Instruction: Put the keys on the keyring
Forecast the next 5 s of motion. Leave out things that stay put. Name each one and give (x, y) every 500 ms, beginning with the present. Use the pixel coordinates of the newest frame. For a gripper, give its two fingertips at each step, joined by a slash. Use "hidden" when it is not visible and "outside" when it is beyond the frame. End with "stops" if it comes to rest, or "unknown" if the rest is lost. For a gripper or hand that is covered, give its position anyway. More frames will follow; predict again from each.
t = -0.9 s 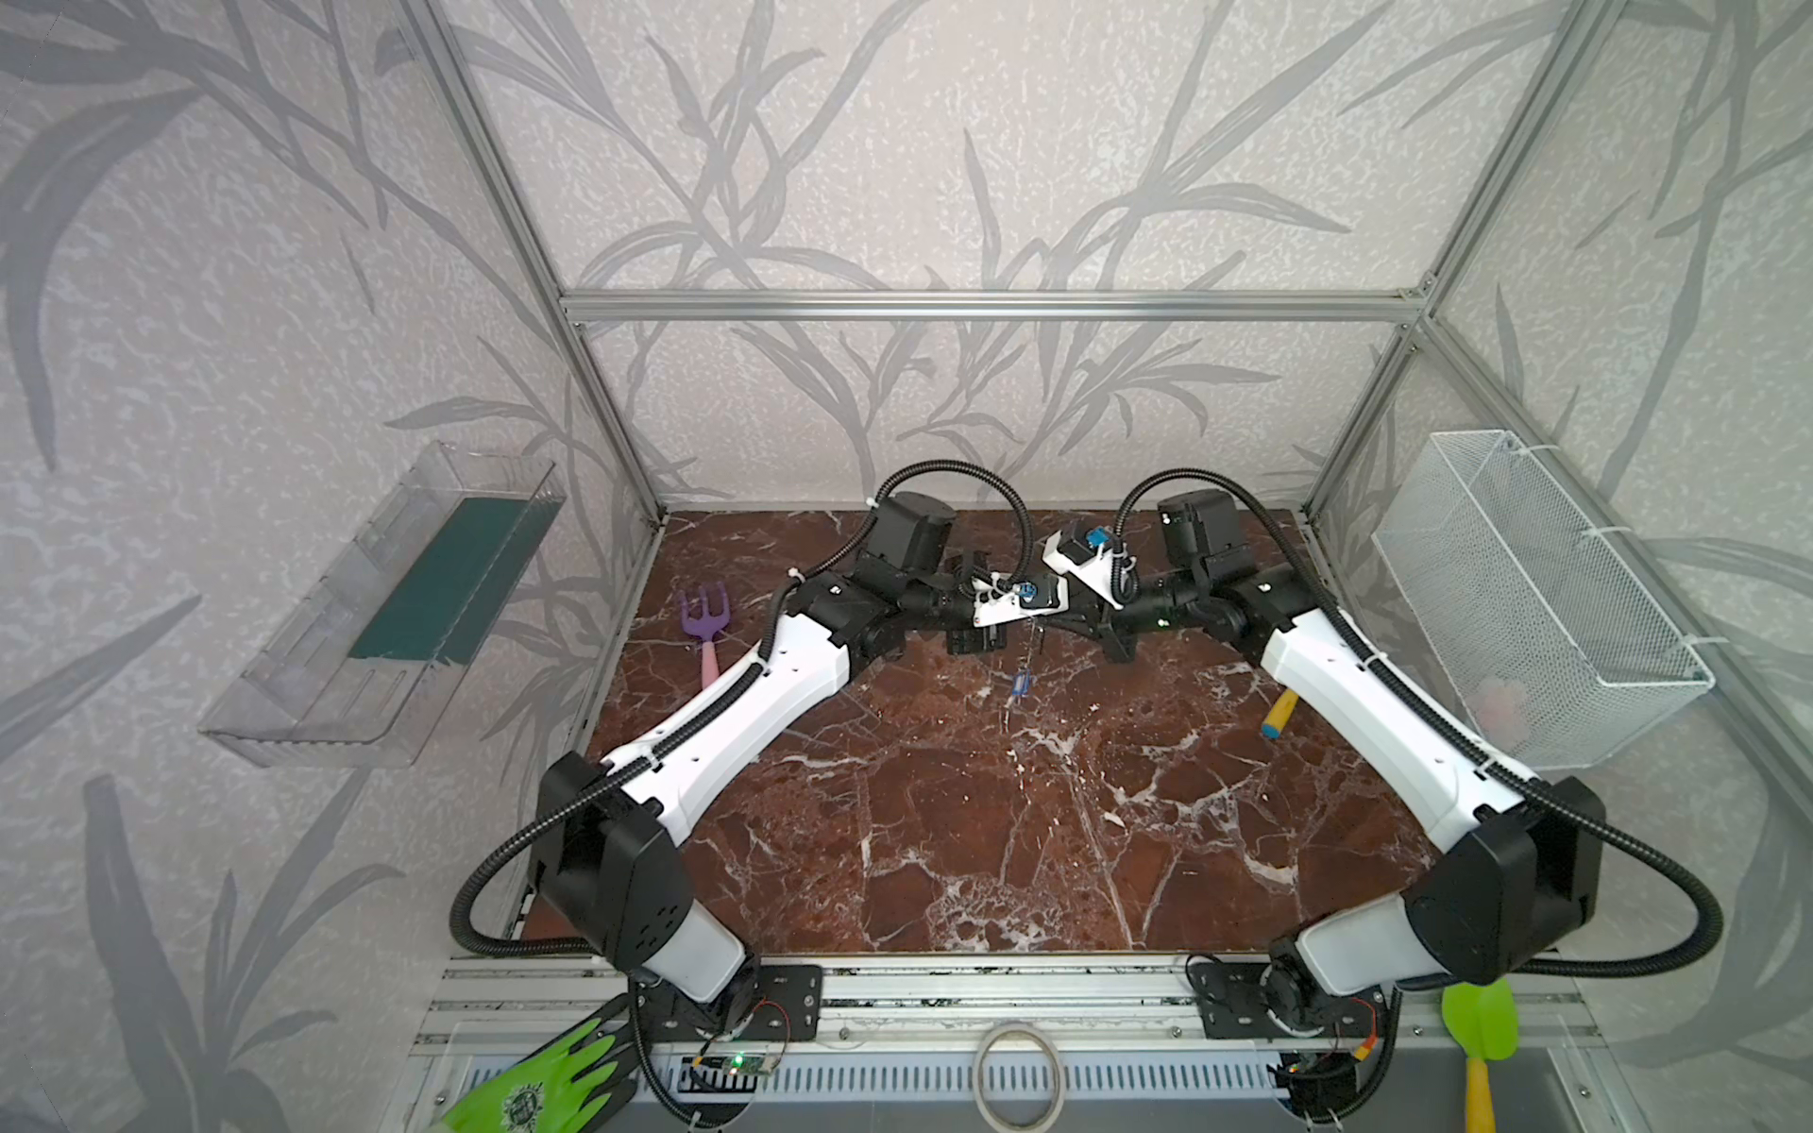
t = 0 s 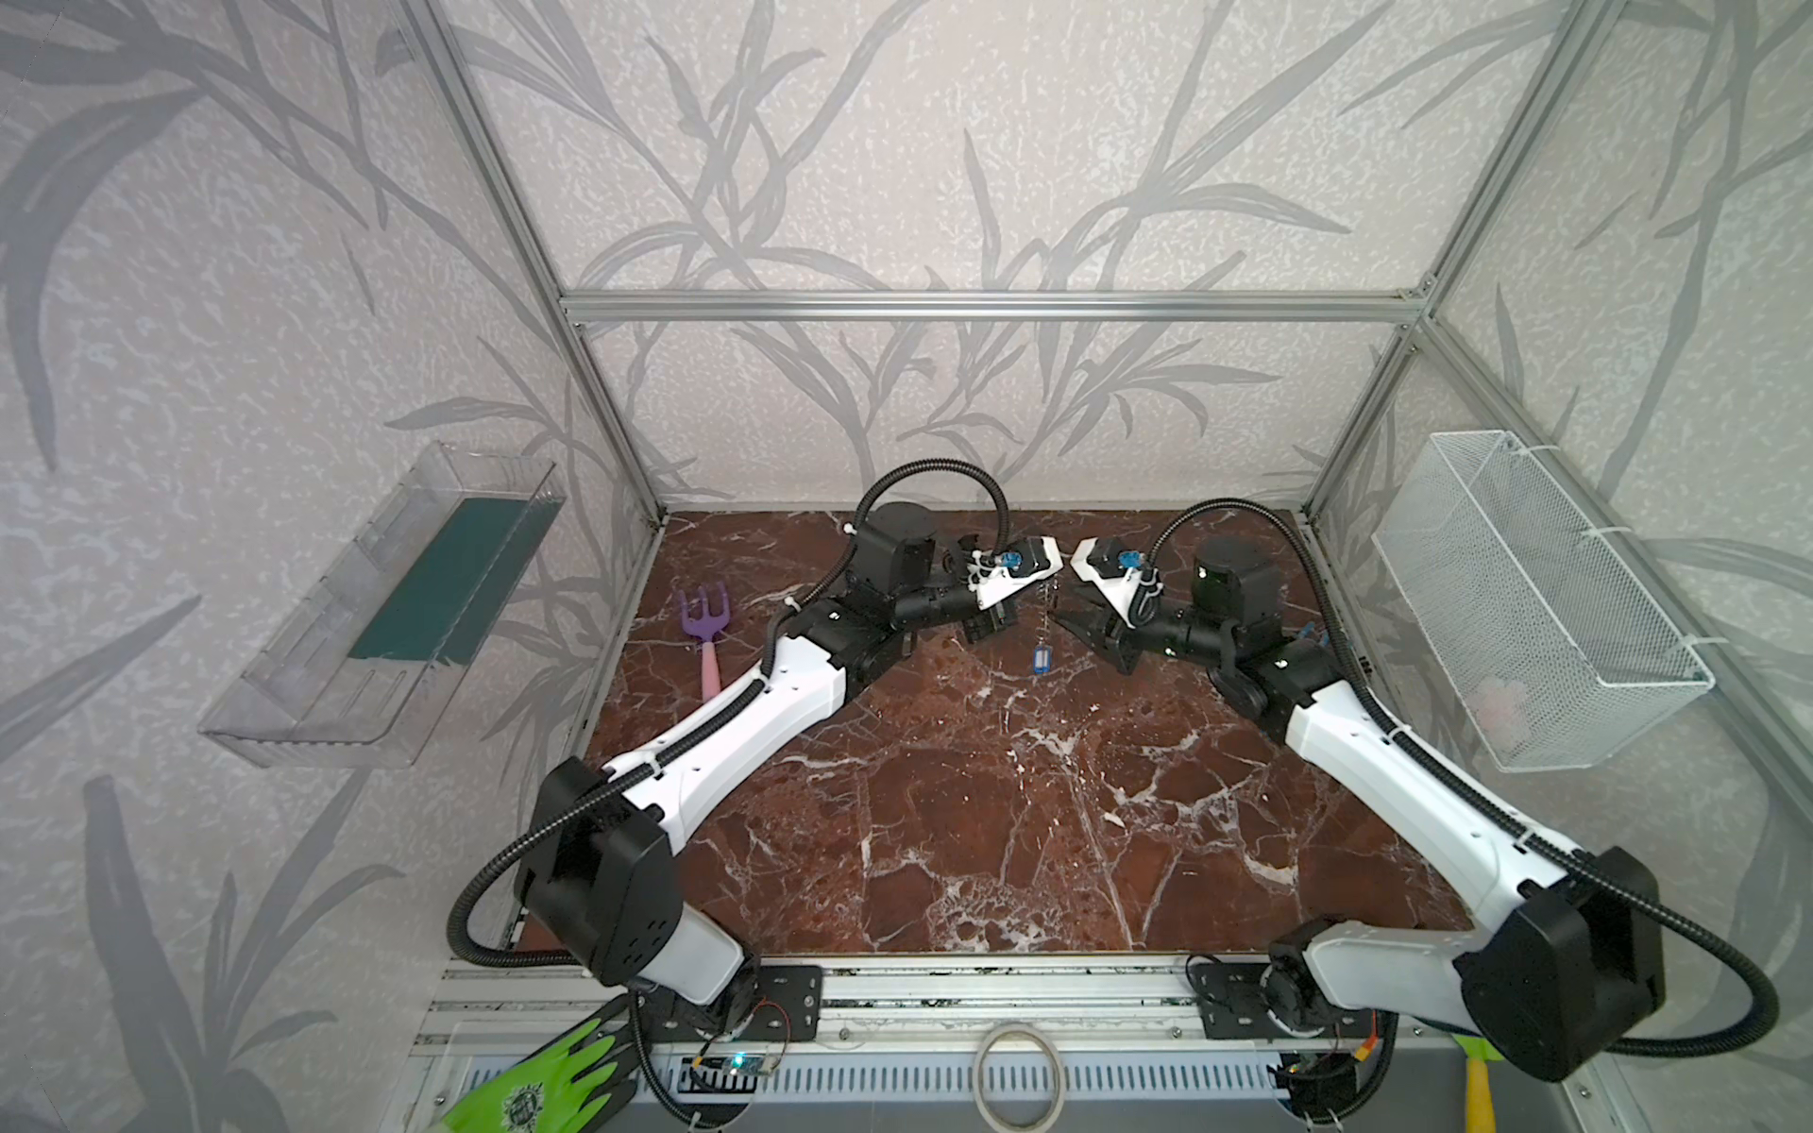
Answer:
flat metal keyring plate: (1031, 617) (1026, 613) (1024, 610) (1031, 617) (1015, 622) (1007, 628) (956, 665) (966, 710) (998, 731) stops
key with blue tag: (1040, 660) (1027, 647) (1017, 637) (974, 663) (1005, 665) hidden (946, 714) hidden hidden hidden hidden
key with black tag: hidden hidden hidden hidden (1037, 589) hidden hidden hidden (1093, 731) stops
left gripper: (1045, 583)/(1048, 592) (1044, 569)/(1047, 578) (1043, 555)/(1046, 564) (1045, 550)/(1048, 558) (1033, 566)/(1036, 575) (1013, 585)/(1016, 591) (893, 591)/(905, 597) (869, 597)/(885, 602) (847, 617)/(870, 622) (753, 671)/(796, 671) (752, 669)/(796, 669)
right gripper: (1054, 606)/(1051, 615) (1054, 589)/(1051, 597) (1053, 575)/(1050, 583) (1057, 569)/(1054, 578) (1057, 574)/(1054, 583) (1036, 595)/(1033, 604) (961, 632)/(958, 641) (1007, 688)/(1004, 696) (1068, 715)/(1063, 727) (1147, 694)/(1159, 731) (1141, 682)/(1155, 725)

